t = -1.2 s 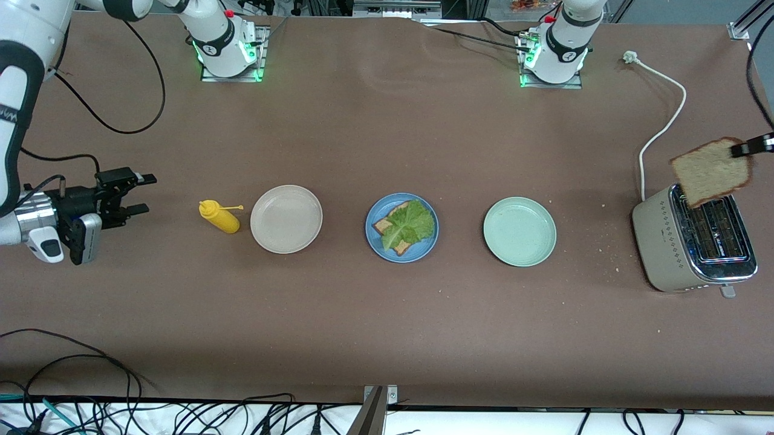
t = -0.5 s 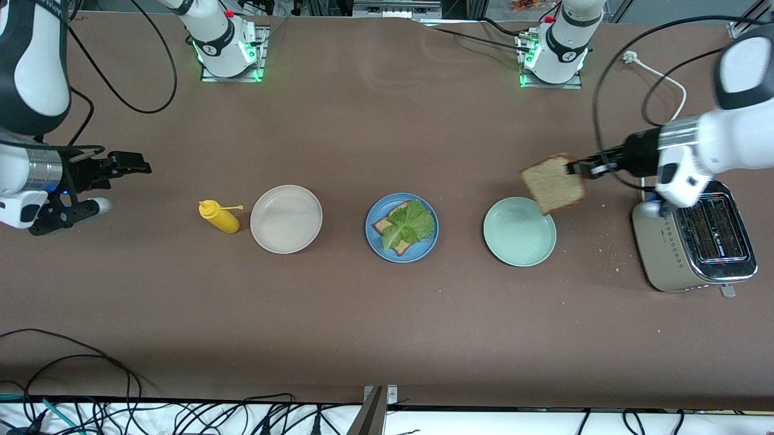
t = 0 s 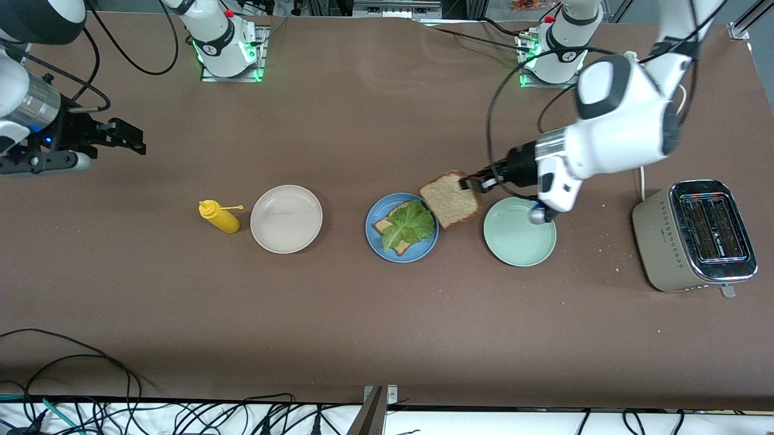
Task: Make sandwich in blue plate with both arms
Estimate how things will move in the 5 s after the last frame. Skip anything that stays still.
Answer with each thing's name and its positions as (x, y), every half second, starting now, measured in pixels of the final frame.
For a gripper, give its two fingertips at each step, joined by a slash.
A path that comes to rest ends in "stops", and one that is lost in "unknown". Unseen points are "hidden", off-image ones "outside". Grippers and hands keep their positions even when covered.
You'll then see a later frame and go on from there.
slice of brown bread: (449, 199) (423, 213) (397, 227) (394, 226) (395, 224) (398, 222) stops
robot's left gripper: (463, 182)/(466, 180) (408, 191)/(410, 190) (400, 211)/(402, 210) (397, 210)/(399, 209) (401, 205)/(404, 202) (406, 202)/(412, 197) (401, 206)/(420, 190) (425, 210)/(446, 190) (534, 186)/(565, 167) (600, 185)/(642, 173) (636, 182)/(680, 173)
robot's right gripper: (98, 156)/(143, 152) (92, 155)/(136, 153) (92, 156)/(135, 154) (82, 155)/(128, 154) (69, 152)/(117, 153) (61, 145)/(109, 147) (53, 144)/(101, 146) (55, 144)/(103, 146) stops

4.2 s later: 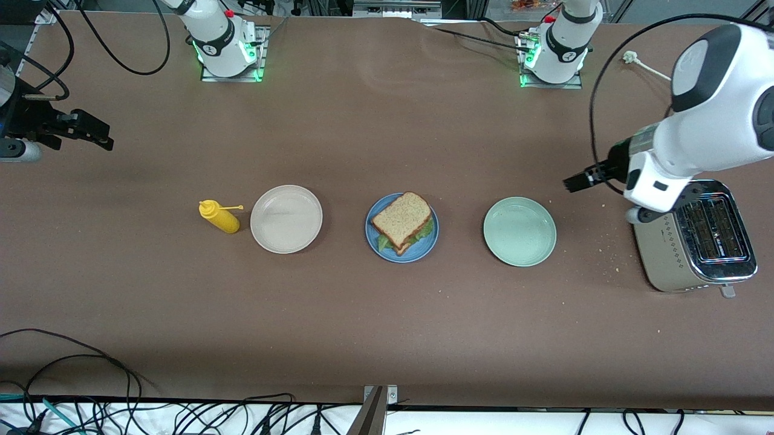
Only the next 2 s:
robot's left gripper: (564, 183)/(600, 166) (617, 185)/(660, 175) (635, 179)/(680, 170) (631, 178)/(675, 170) (627, 168)/(671, 161)

